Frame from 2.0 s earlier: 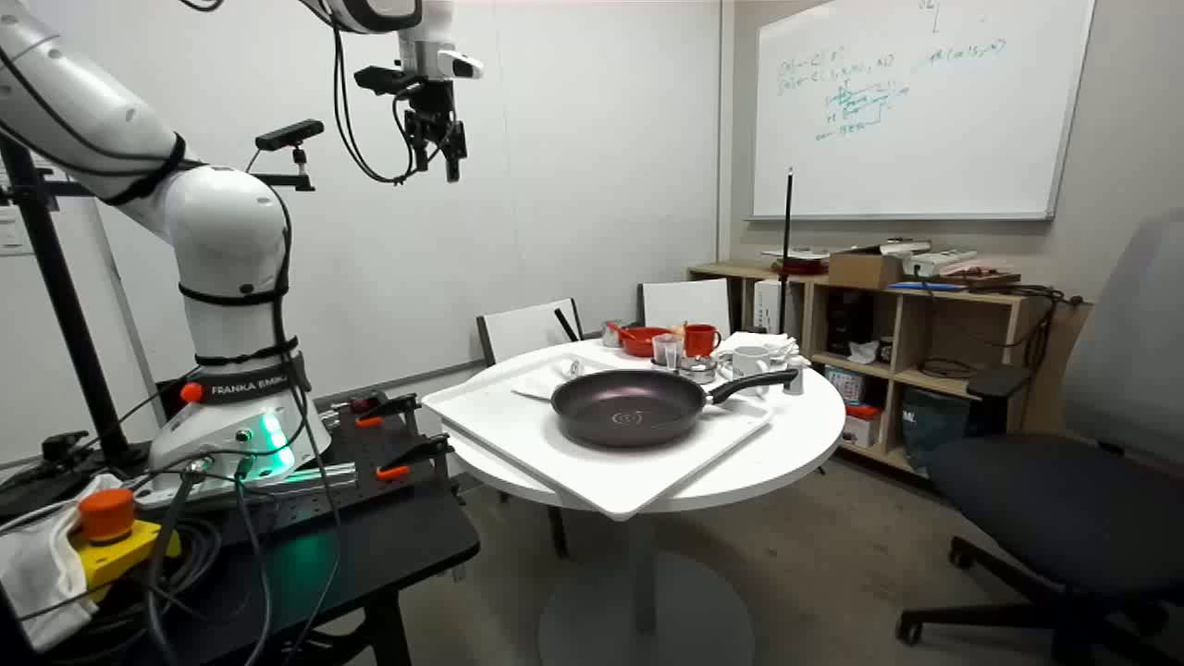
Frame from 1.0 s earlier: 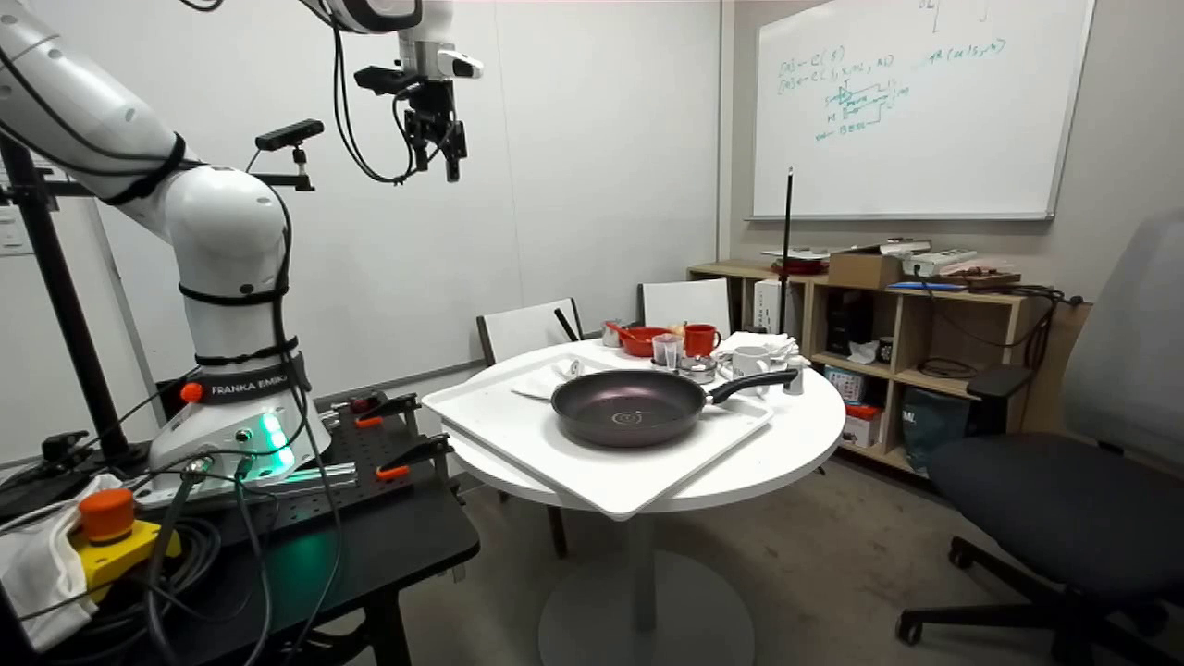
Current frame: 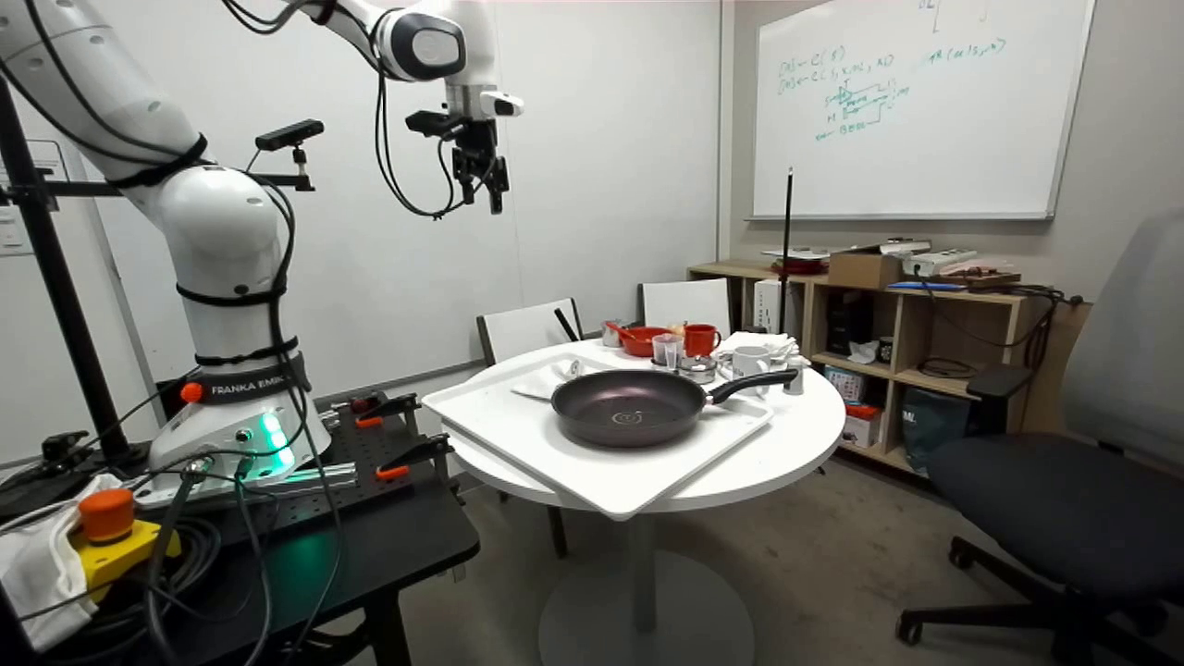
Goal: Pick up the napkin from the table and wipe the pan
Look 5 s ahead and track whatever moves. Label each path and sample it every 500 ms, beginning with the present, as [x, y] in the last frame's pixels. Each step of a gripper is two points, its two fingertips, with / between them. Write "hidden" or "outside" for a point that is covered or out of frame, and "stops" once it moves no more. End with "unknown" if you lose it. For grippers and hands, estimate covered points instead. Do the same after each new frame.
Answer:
gripper: [497, 214]/[471, 206] [535, 250]/[507, 247] [556, 269]/[519, 276] [570, 283]/[532, 293] [566, 304]/[527, 310] [555, 330]/[515, 334] [556, 343]/[516, 349] [558, 333]/[520, 340] [563, 334]/[524, 341] stops

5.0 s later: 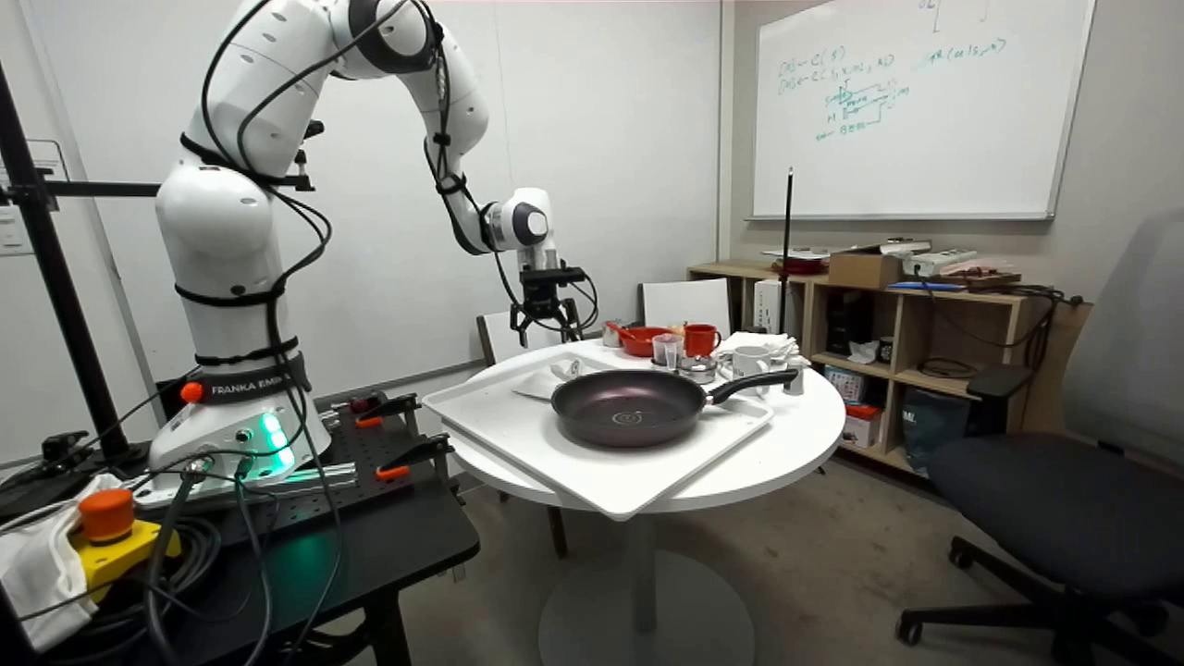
gripper: [563, 343]/[528, 349] [577, 343]/[543, 349] [583, 355]/[549, 359] [584, 362]/[549, 364] [582, 369]/[547, 370] [578, 374]/[543, 375] [565, 383]/[530, 382] [568, 384]/[533, 384] [575, 393]/[539, 393] stops

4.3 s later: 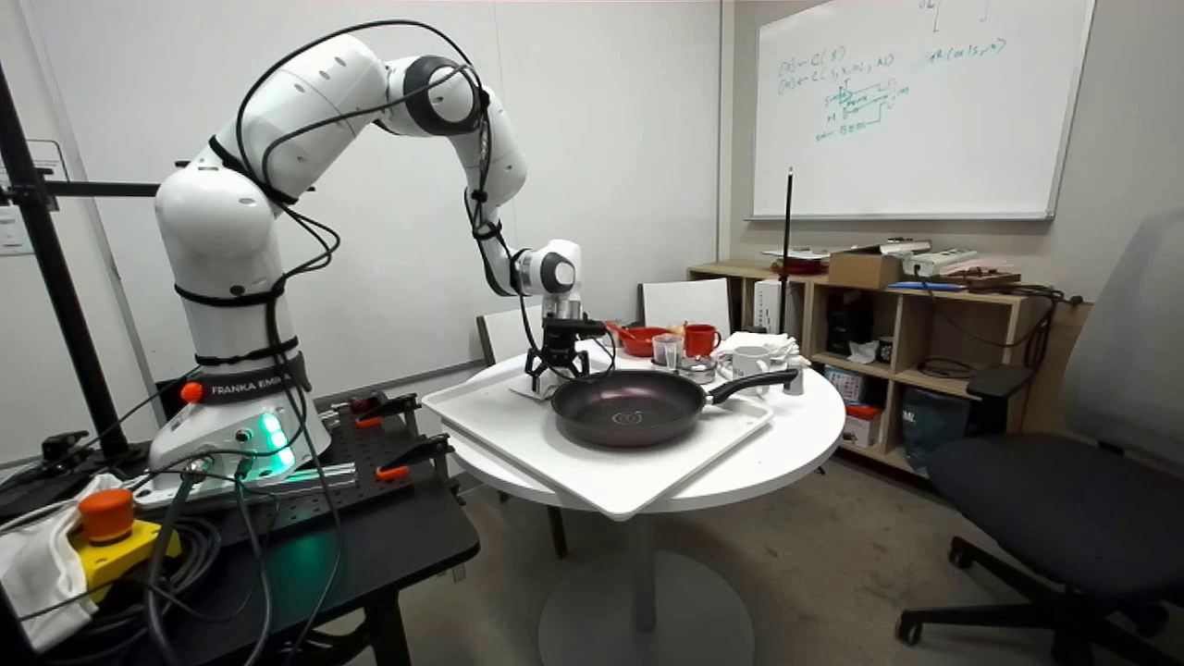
white napkin with red pattern: [553, 379] [553, 379] [553, 378] [557, 371] [568, 350] [579, 330] [592, 323] [602, 334] [606, 358] [612, 378] [614, 398]
gripper: [575, 395]/[539, 395] [571, 394]/[541, 395] [561, 396]/[552, 396] [557, 390]/[553, 391] [556, 345]/[553, 346] [575, 316]/[571, 317] [590, 316]/[587, 317] [596, 328]/[591, 328] [590, 347]/[586, 346] [596, 364]/[593, 362] [599, 386]/[595, 384]

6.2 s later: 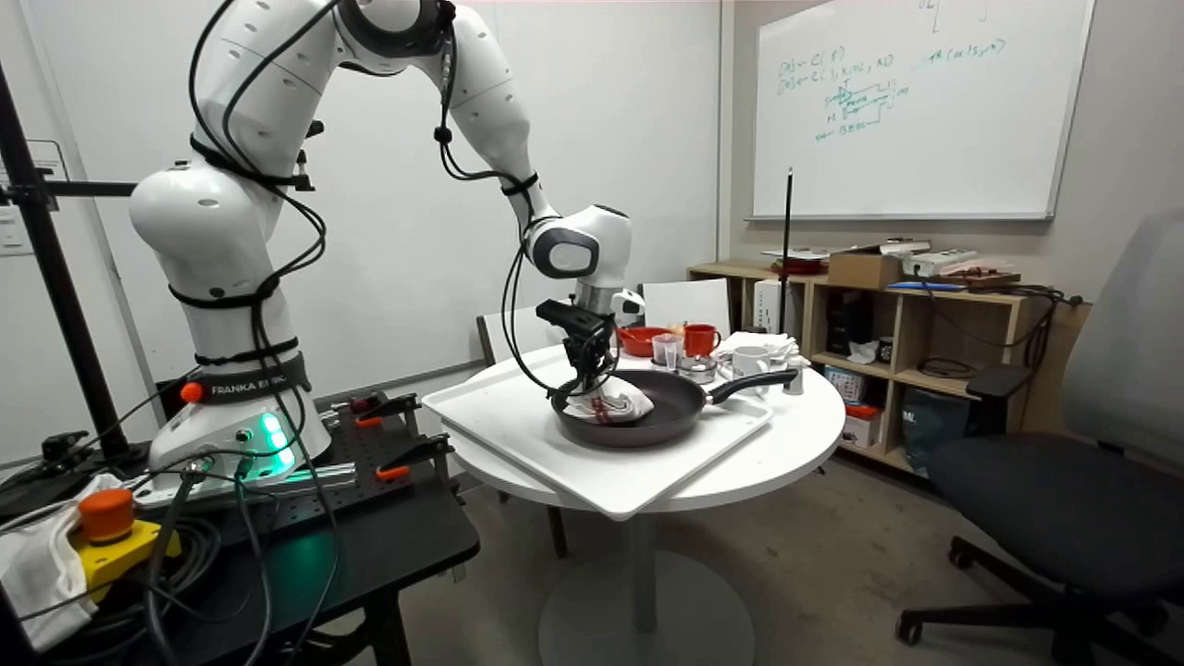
white napkin with red pattern: [609, 401] [618, 398] [641, 396] [654, 402] [657, 403] [652, 404] [638, 405] [618, 405] [616, 407] [627, 409] [639, 410]
gripper: [586, 393]/[583, 391] [597, 389]/[593, 387] [621, 388]/[618, 386] [636, 400]/[633, 398] [642, 411]/[639, 409] [643, 414]/[639, 412] [615, 415]/[612, 413] [582, 415]/[578, 414] [583, 418]/[579, 416] [611, 431]/[607, 429] [624, 437]/[620, 434]

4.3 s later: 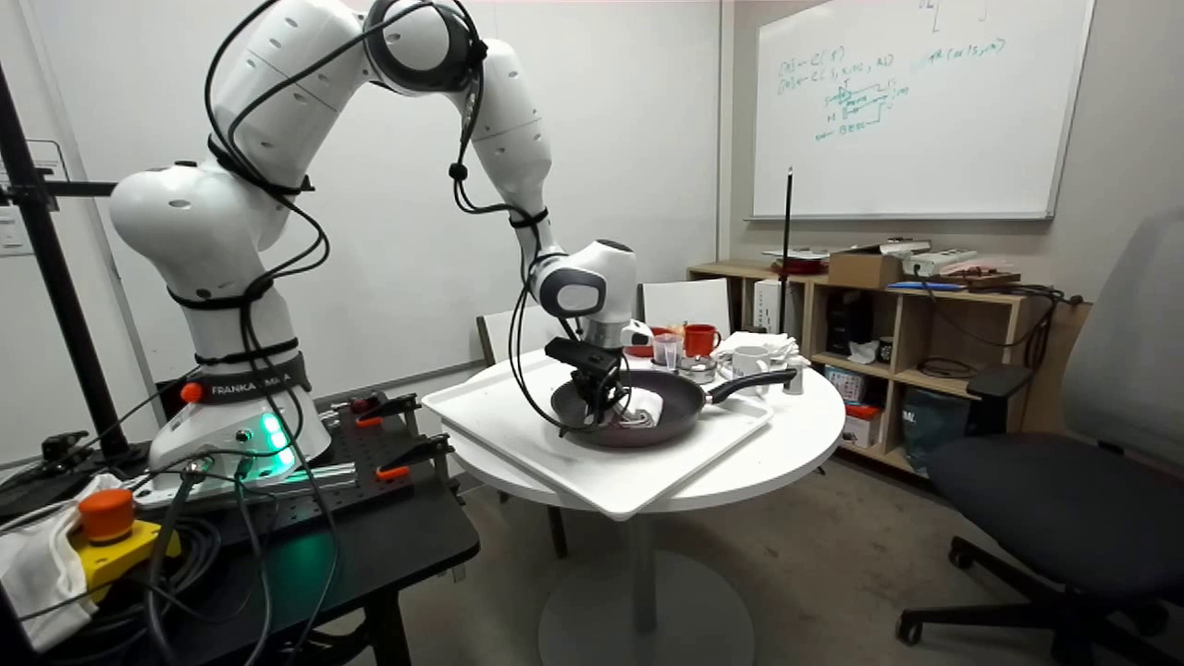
white napkin with red pattern: [622, 409] [633, 410] [645, 410] [644, 410] [626, 407] [622, 403] [636, 397] [649, 393] [643, 399] [636, 405] [629, 410]
gripper: [598, 424]/[594, 422] [621, 436]/[617, 433] [626, 435]/[622, 433] [616, 425]/[613, 423] [596, 418]/[592, 417] [589, 410]/[585, 408] [605, 390]/[601, 388] [634, 388]/[630, 387] [659, 401]/[656, 399] [633, 424]/[630, 422] [599, 434]/[595, 432]

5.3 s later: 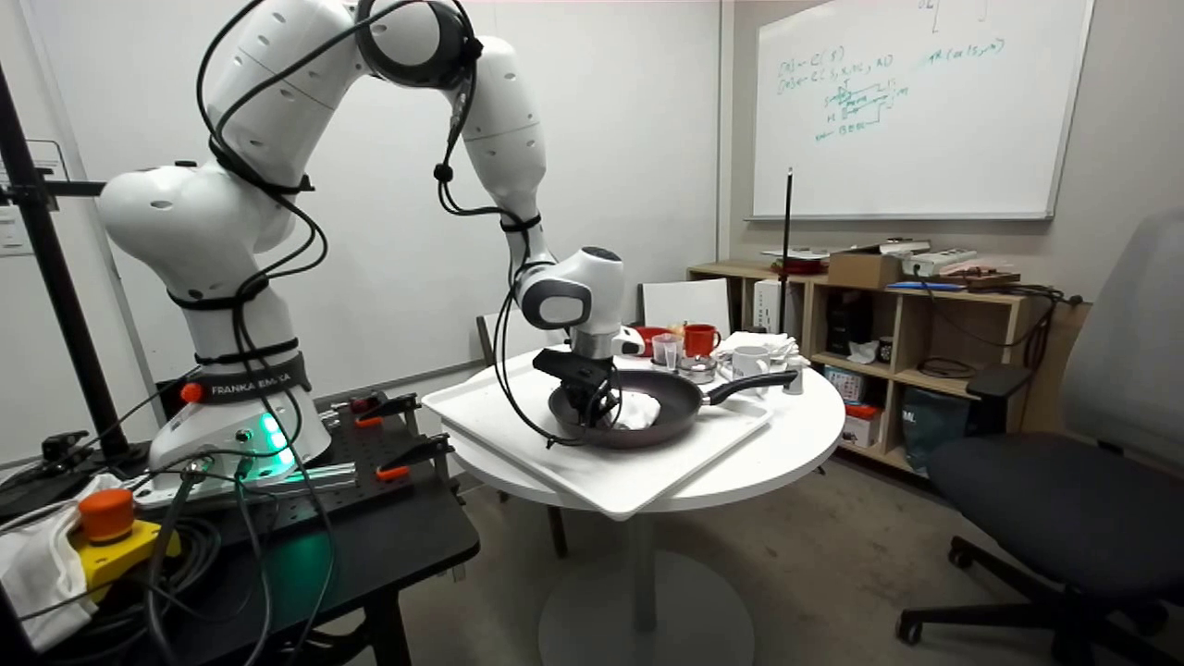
white napkin with red pattern: [620, 409] [601, 405] [612, 400] [647, 395] [666, 393] [654, 400] [631, 405] [608, 401] [629, 398] [646, 396] [648, 396]
gripper: [590, 432]/[586, 430] [574, 421]/[570, 420] [591, 408]/[587, 407] [647, 394]/[643, 393] [672, 400]/[668, 398] [652, 418]/[648, 417] [596, 424]/[592, 424] [575, 407]/[571, 406] [606, 393]/[602, 392] [632, 393]/[628, 391] [620, 377]/[615, 377]

